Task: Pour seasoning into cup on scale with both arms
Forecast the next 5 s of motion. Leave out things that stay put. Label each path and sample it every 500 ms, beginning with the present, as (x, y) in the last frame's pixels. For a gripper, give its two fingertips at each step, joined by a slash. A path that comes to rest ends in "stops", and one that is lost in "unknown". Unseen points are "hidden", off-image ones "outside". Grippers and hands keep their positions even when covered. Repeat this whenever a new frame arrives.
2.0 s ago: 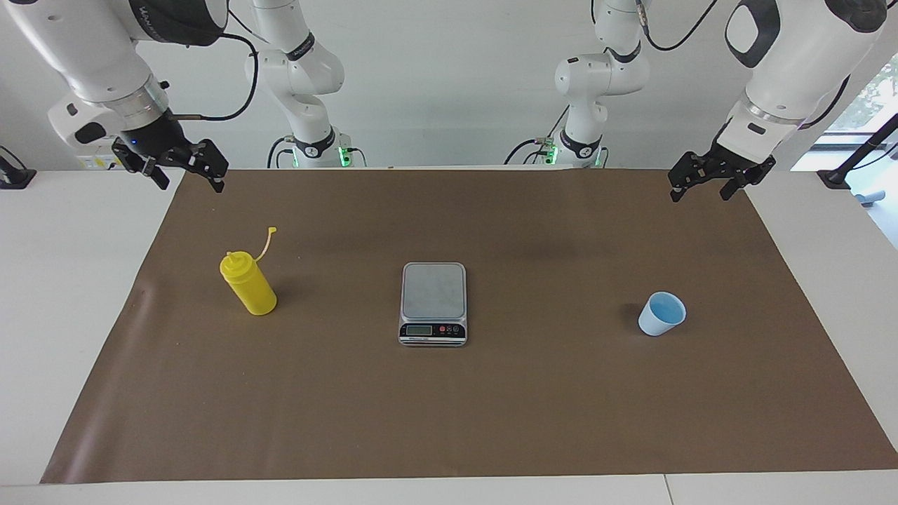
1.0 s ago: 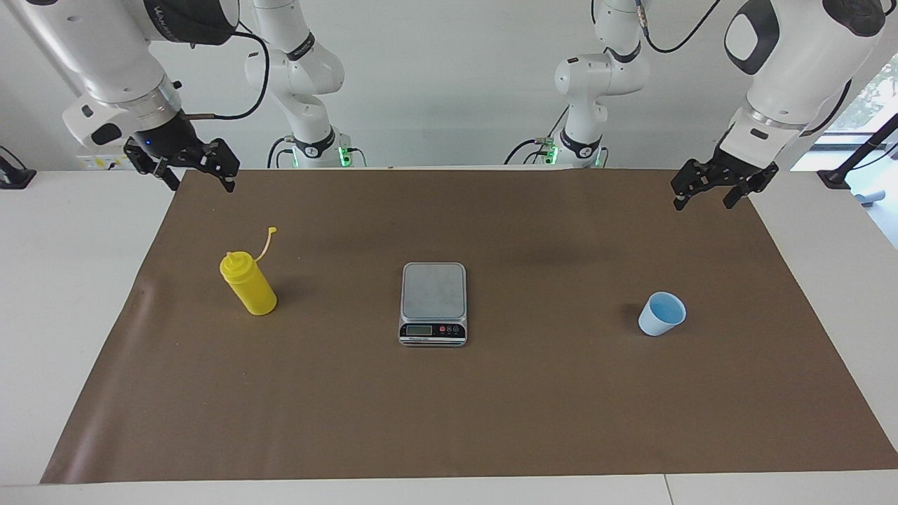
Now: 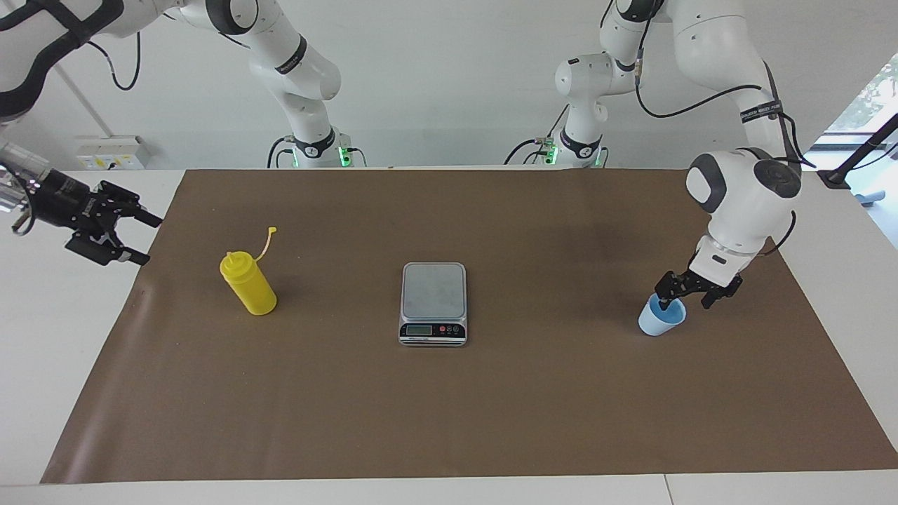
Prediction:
yellow squeeze bottle: (248, 283) (248, 283) (248, 283) (248, 283) (248, 283) (248, 283) (248, 283) (249, 283) (263, 279) (300, 271) (341, 268)
blue plastic cup: (662, 314) (663, 315) (645, 307) (571, 292) (478, 283) (440, 282) stops
robot's left gripper: (667, 306)/(707, 304) (669, 319)/(690, 317) (675, 310)/(676, 310) (555, 286)/(557, 286) (474, 277)/(475, 277) (454, 282)/(456, 282) (449, 284)/(450, 284) (437, 278)/(466, 273) (490, 259)/(529, 251) (595, 261)/(636, 253) (665, 225)/(712, 223)
robot's right gripper: (158, 224)/(147, 258) (174, 258)/(153, 298) (202, 270)/(183, 310) (226, 265)/(210, 302) (246, 269)/(232, 304) (254, 273)/(240, 307) (260, 276)/(247, 309) (261, 282)/(252, 305) (264, 280)/(255, 303) (306, 269)/(301, 294) (335, 266)/(335, 291)

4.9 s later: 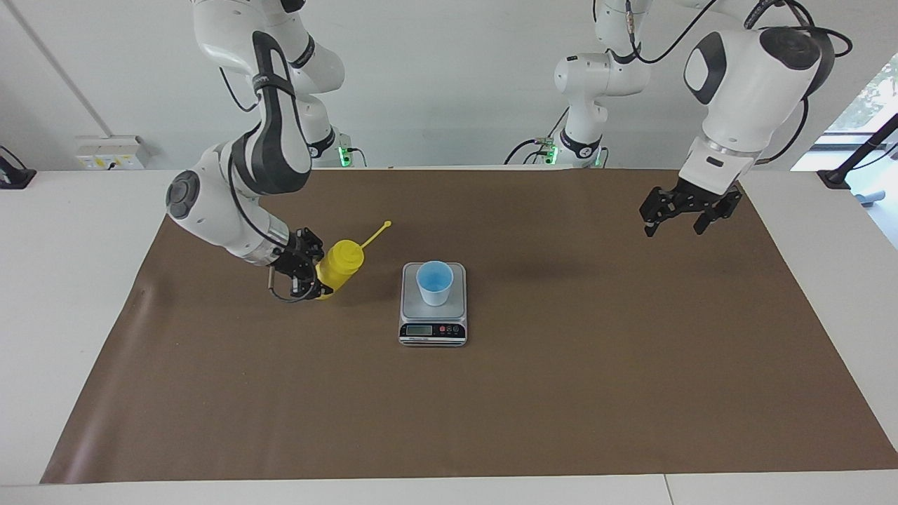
yellow squeeze bottle: (337, 268) (357, 267) (370, 270) (365, 268) (353, 267) (353, 268) (361, 278) stops
robot's left gripper: (653, 232)/(699, 229) (675, 207)/(723, 206) (673, 198)/(721, 197) stops
robot's right gripper: (329, 266)/(328, 291) (345, 266)/(347, 291) (357, 266)/(360, 292) (345, 260)/(350, 287) (334, 256)/(338, 284) (333, 257)/(335, 285) (342, 267)/(344, 294) stops

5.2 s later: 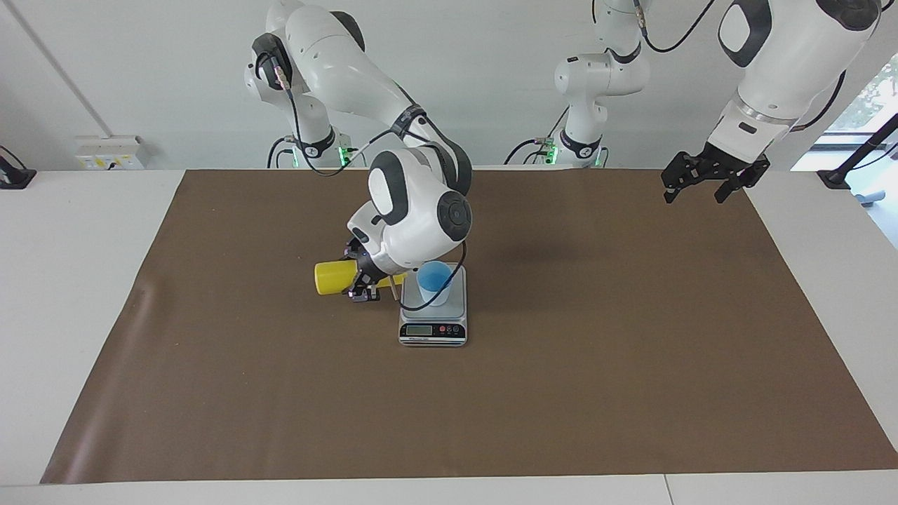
yellow squeeze bottle: (363, 275) (353, 267) (310, 245) (231, 222) (195, 232) (220, 254) (252, 268) (257, 272) stops
robot's right gripper: (343, 263)/(346, 291) (340, 260)/(343, 289) (294, 234)/(299, 264) (212, 214)/(214, 243) (194, 236)/(185, 261) (239, 263)/(229, 287) (266, 270)/(258, 292) (268, 274)/(259, 295) (265, 272)/(252, 298) (231, 251)/(216, 282) (170, 211)/(158, 242)

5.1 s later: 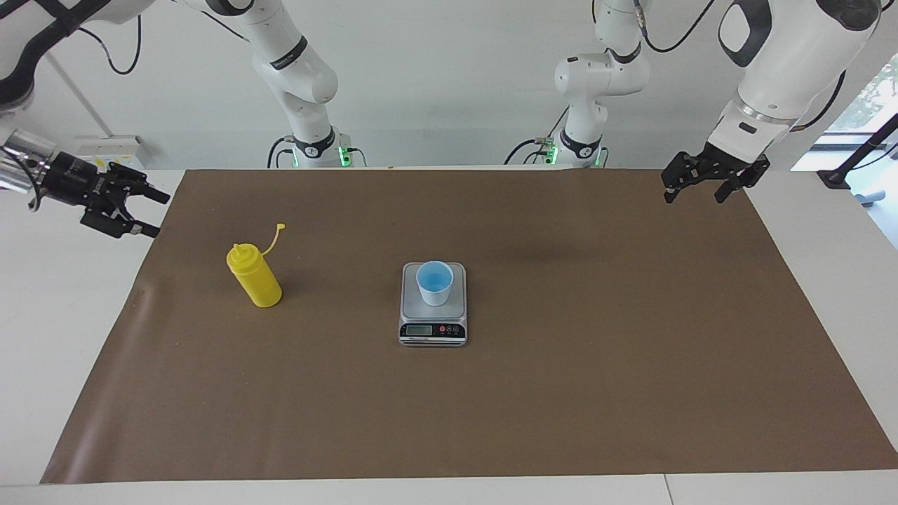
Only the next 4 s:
robot's right gripper: (167, 200)/(158, 230) (200, 175)/(213, 201) (199, 163)/(229, 182) (189, 164)/(235, 175) (176, 167)/(222, 175) (184, 169)/(232, 177) (181, 170)/(228, 177) (164, 171)/(213, 173) (167, 176)/(218, 177)

